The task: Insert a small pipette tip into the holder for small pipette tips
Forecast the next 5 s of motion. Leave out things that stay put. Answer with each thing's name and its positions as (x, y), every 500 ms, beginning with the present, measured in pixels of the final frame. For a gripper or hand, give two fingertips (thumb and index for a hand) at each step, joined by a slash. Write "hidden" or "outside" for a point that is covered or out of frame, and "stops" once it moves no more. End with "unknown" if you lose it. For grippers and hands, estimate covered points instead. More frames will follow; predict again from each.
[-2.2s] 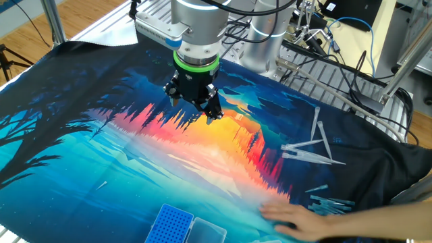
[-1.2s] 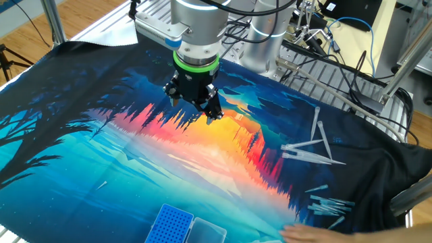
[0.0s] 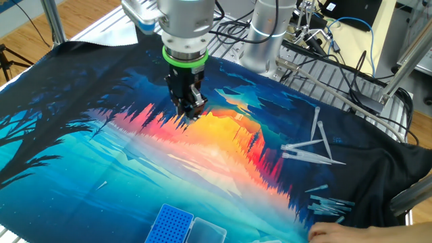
human hand: (320, 242)/(309, 238) (327, 237)/(316, 227) (337, 229)/(325, 213) (335, 223)/(321, 199) (332, 217)/(315, 194) (330, 210)/(318, 197) (329, 198)/(321, 195) (317, 204)/(317, 200) (312, 210)/(315, 203) (317, 208)/(316, 201) (323, 205)/(317, 198)
gripper: (191, 123)/(180, 111) (179, 127)/(174, 121) (177, 129)/(168, 119) (173, 130)/(164, 120) (165, 134)/(156, 125) (157, 138)/(147, 128) (150, 140)/(139, 130) (140, 142)/(130, 132) (133, 143)/(123, 134) (124, 145)/(113, 136) (119, 146)/(108, 137)

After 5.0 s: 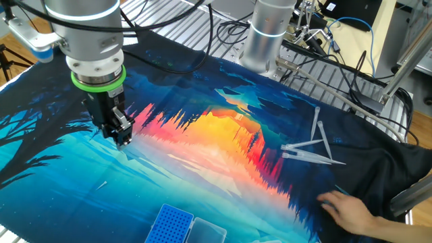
human hand: (323, 205)/(317, 198) (321, 210)/(318, 196) (321, 211)/(316, 191) (317, 210)/(308, 190) outside outside outside outside outside outside outside

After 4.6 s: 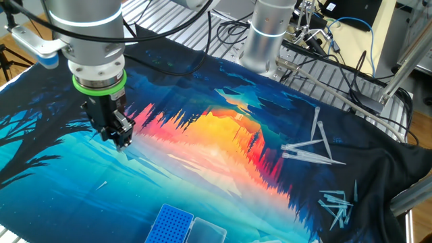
gripper: (118, 148)/(106, 140) (112, 150)/(100, 142) (105, 158)/(93, 150) (108, 156)/(96, 148) (108, 157)/(96, 149) (109, 156)/(97, 148) (109, 156)/(96, 149) (109, 160)/(97, 152) stops

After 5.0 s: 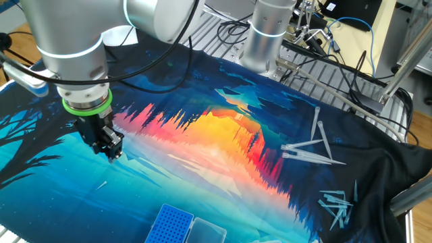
gripper: (111, 160)/(99, 153) (112, 159)/(100, 151) (111, 161)/(99, 153) (113, 161)/(98, 151) (113, 160)/(98, 150) (113, 161)/(98, 151) (113, 160)/(98, 150) (115, 161)/(97, 149) (113, 164)/(95, 153) (112, 168)/(94, 156) (113, 170)/(95, 159)

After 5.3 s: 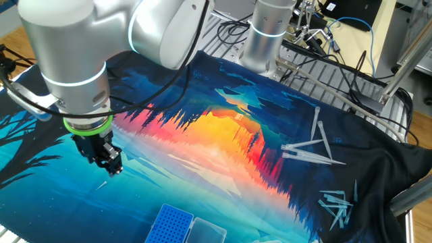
gripper: (112, 174)/(94, 162) (110, 178)/(93, 167) (109, 180)/(92, 168) (110, 180)/(93, 168) (112, 178)/(95, 167) (112, 179)/(96, 168) (114, 181)/(98, 170) (115, 184)/(98, 172) (114, 185)/(98, 174) stops

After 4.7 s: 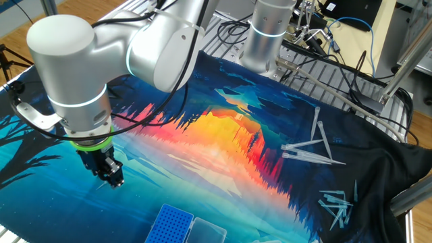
gripper: (114, 186)/(98, 175) (114, 187)/(98, 176) (113, 187)/(100, 178) (112, 186)/(101, 179) (112, 187)/(102, 179) (112, 187)/(102, 179) (110, 185)/(104, 181) stops

